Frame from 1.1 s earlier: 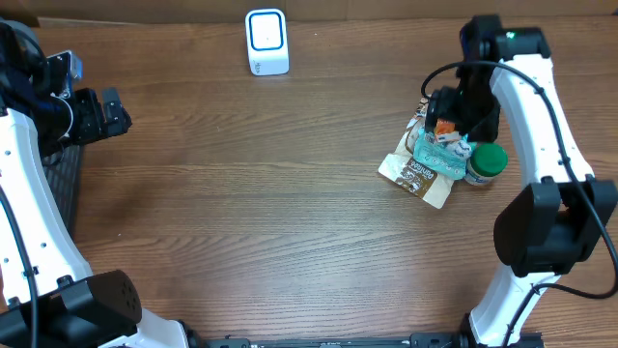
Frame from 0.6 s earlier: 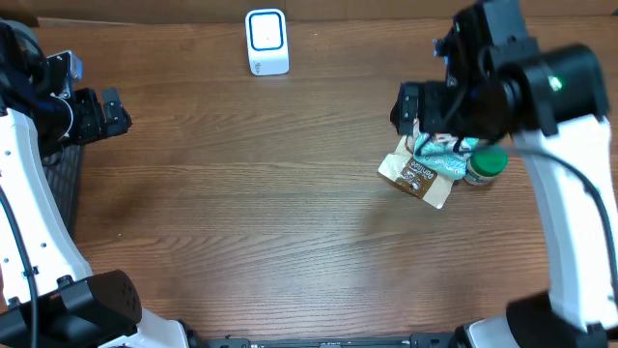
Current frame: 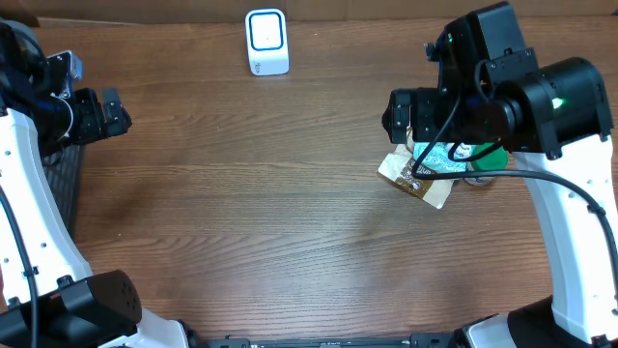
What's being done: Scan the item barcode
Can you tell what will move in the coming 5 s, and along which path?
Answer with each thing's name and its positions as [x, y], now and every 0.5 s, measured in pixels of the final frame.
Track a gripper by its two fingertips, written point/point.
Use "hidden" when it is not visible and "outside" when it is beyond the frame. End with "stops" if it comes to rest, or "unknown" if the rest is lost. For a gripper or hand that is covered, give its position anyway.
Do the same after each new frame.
robot's left gripper: [78, 138]/[131, 121] [78, 138]/[131, 121] [78, 138]/[131, 121] [78, 138]/[131, 121] [78, 138]/[131, 121] [78, 138]/[131, 121] [78, 138]/[131, 121] [79, 137]/[133, 120] [133, 122]/[197, 128] [147, 171]/[212, 185] [158, 145]/[223, 165]
robot's right gripper: [389, 136]/[446, 131] [398, 87]/[457, 84] [435, 128]/[490, 122] [430, 186]/[481, 175] [422, 202]/[469, 193] stops

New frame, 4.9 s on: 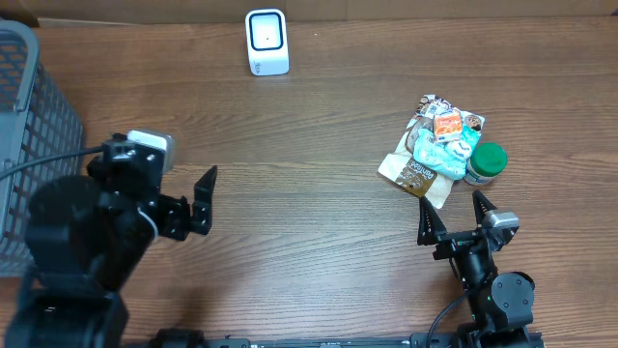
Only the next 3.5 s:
robot's left gripper: [150, 148]/[216, 166] [171, 149]/[233, 171] [180, 188]/[234, 205] [178, 196]/[229, 212] stops

